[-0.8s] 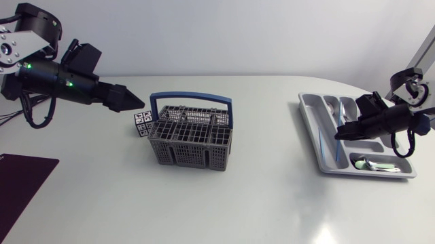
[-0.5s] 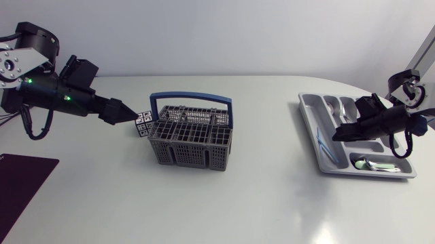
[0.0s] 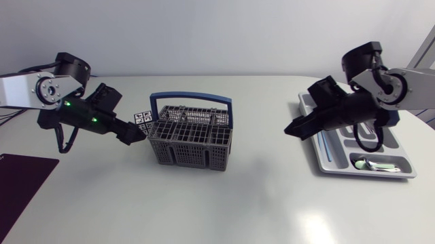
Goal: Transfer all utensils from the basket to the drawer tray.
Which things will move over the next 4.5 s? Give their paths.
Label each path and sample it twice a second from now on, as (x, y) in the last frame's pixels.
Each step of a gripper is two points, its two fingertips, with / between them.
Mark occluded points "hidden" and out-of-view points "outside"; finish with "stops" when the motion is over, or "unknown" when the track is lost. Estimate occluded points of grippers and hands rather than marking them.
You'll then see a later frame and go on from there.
gray cutlery basket with blue handle: (191, 134) (196, 133) (200, 133) stops
robot's left gripper: (127, 127)/(147, 137) (133, 131)/(152, 142) (141, 132)/(160, 145) (141, 133)/(160, 146) (122, 126)/(144, 140) (97, 118)/(123, 133) (77, 112)/(109, 127) (49, 111)/(89, 121) (47, 125)/(89, 132) (51, 141)/(91, 146)
robot's right gripper: (284, 134)/(298, 127) (247, 152)/(260, 142) (242, 147)/(256, 138) (241, 143)/(255, 134) (257, 142)/(277, 129) (279, 133)/(305, 118) (308, 131)/(340, 118) (333, 135)/(374, 123) (340, 144)/(383, 137) (342, 151)/(381, 150)

